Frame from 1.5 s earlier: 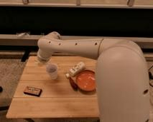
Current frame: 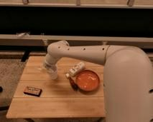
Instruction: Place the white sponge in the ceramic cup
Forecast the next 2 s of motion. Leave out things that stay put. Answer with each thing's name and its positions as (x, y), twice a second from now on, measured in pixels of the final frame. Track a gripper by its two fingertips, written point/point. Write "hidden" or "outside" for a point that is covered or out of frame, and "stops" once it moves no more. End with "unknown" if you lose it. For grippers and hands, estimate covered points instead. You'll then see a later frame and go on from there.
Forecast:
robot's right gripper: (42, 74)/(43, 71) (43, 79)/(46, 67) (44, 78)/(48, 64) (44, 78)/(48, 64) (44, 77)/(48, 63)

